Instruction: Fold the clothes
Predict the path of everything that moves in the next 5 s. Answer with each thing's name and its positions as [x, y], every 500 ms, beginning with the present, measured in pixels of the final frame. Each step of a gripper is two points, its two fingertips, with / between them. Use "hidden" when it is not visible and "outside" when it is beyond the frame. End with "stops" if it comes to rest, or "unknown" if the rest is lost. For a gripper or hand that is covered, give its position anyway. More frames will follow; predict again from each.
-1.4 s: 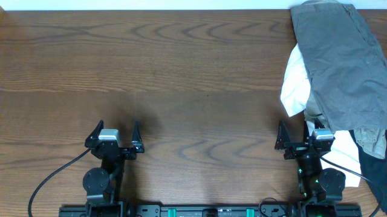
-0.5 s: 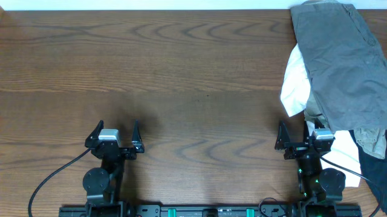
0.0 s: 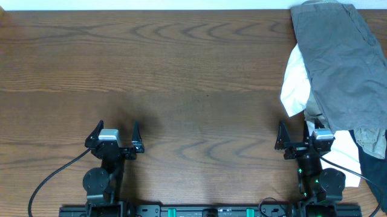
robot's left gripper: [106, 121]/[138, 122] [106, 121]/[138, 122] [106, 121]/[138, 122] [106, 121]/[138, 122] [106, 121]/[138, 122] [106, 121]/[138, 122] [101, 101]/[135, 101] [107, 60]/[138, 57] [117, 52]/[146, 48] stops
robot's right gripper: [281, 121]/[314, 119] [281, 121]/[314, 119] [282, 121]/[315, 119] [285, 119]/[319, 118] [292, 114]/[328, 113] [288, 109]/[324, 107] [290, 72]/[327, 67] [295, 35]/[332, 30] [307, 12]/[338, 10] [287, 38]/[311, 33] [291, 47]/[314, 40]

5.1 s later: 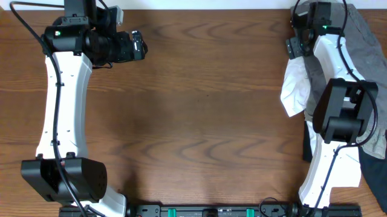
grey shorts: [342, 68] [325, 69] [308, 70] [291, 71] [262, 79] [232, 88] [226, 89] [226, 89] [226, 89] [233, 78] [233, 78]
robot's left gripper: [119, 52]/[147, 48] [120, 51]/[149, 48] [118, 45]/[148, 42] [63, 55]/[92, 43] [49, 64]/[79, 50] [78, 61]/[107, 52] [132, 74]/[157, 70] [158, 85]/[165, 85] [158, 88]/[164, 87] [161, 46]/[167, 47] [148, 61]/[160, 60]
robot's right gripper: [292, 50]/[313, 43] [307, 47]/[308, 47] [306, 21]/[306, 21] [206, 30]/[206, 30] [146, 68]/[146, 68] [182, 30]/[200, 16] [228, 41]/[251, 30] [239, 40]/[247, 37] [242, 36]/[250, 32] [242, 42]/[252, 38] [238, 41]/[255, 34]

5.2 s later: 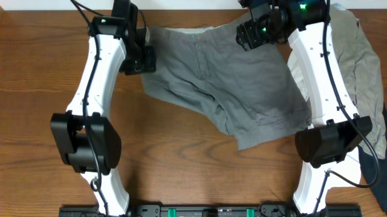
grey shorts: [233, 78] [233, 78] [233, 78] [233, 78] [230, 78] [218, 81] [215, 81] [215, 81] [211, 85] [203, 93] [201, 95]
robot's left gripper: [145, 72]/[157, 71] [161, 113]/[171, 113] [165, 100]/[176, 100] [180, 90]/[181, 90] [163, 86]/[164, 85] [133, 68]/[154, 65] [132, 104]/[151, 102] [133, 107]/[150, 105] [149, 108]/[149, 108] [131, 139]/[132, 138] [122, 152]/[143, 137]
robot's right gripper: [237, 40]/[255, 32] [238, 44]/[256, 36] [237, 42]/[256, 34] [236, 40]/[256, 32] [236, 40]/[256, 31] [236, 41]/[256, 32] [236, 44]/[257, 35] [236, 46]/[258, 35] [236, 47]/[257, 36] [235, 45]/[256, 34] [236, 52]/[248, 47]

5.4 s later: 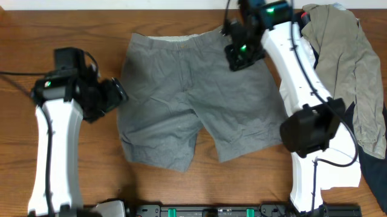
grey shorts: [201, 95] [201, 95] [201, 95] [204, 77] [204, 76] [204, 76] [202, 78] [191, 91] [181, 96] stops
robot's left gripper: [105, 105]/[126, 92] [101, 89]/[110, 83] [104, 90]/[114, 85] [111, 77]/[127, 72] [124, 58]/[145, 57] [133, 53]/[142, 53] [141, 60]/[148, 61] [106, 99]/[119, 93] [104, 129]/[125, 113] [72, 88]/[99, 71] [85, 79]/[116, 72]
robot's right gripper: [229, 70]/[229, 70] [216, 91]/[216, 91] [221, 89]/[221, 89] [226, 55]/[226, 55] [230, 56]/[246, 51] [228, 44]/[237, 41] [224, 46]/[233, 43] [221, 48]/[233, 44] [228, 73]/[236, 71] [233, 89]/[239, 88] [236, 87]/[247, 87]

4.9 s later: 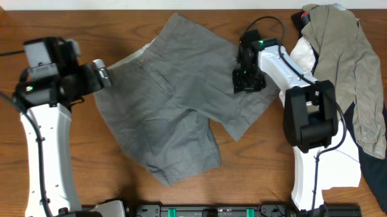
grey shorts: [181, 96] [194, 83] [207, 78] [207, 78] [207, 78] [210, 74] [213, 71] [213, 71] [213, 72] [194, 79] [172, 89]
robot's left gripper: [80, 81]/[111, 72] [102, 77]/[131, 75] [108, 79]/[135, 82] [113, 84]/[136, 89] [116, 83]/[138, 88] [116, 84]/[138, 88] [119, 89]/[140, 92] [149, 91]/[157, 93] [149, 97]/[153, 98] [118, 95]/[122, 95] [82, 121]/[102, 110]
robot's right gripper: [236, 90]/[246, 90] [248, 47]/[261, 49] [240, 52]/[262, 56] [247, 81]/[248, 81] [245, 111]/[245, 111] [258, 104]/[267, 105] [262, 87]/[282, 88] [255, 73]/[274, 74] [251, 74]/[269, 75] [240, 82]/[259, 82] [227, 92]/[242, 91]

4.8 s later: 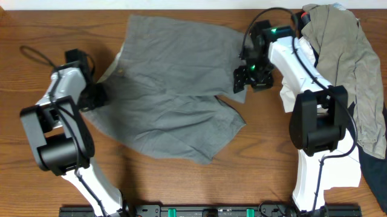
grey shorts: [173, 89] [170, 90] [179, 83] [186, 78] [186, 78] [186, 78] [186, 78] [187, 77] [187, 76] [188, 75] [190, 75]
robot's left gripper: [94, 110]/[98, 108] [93, 119]/[115, 103] [74, 91]/[99, 74] [87, 83]/[115, 73] [88, 82]/[117, 73] stops
robot's right gripper: [233, 92]/[251, 91] [225, 93]/[225, 93] [233, 86]/[233, 86] [249, 67]/[258, 66] [248, 77]/[264, 75] [231, 128]/[244, 124] [218, 152]/[229, 147] [222, 142]/[233, 138] [219, 131]/[232, 126] [230, 127]/[230, 127] [257, 136]/[257, 136]

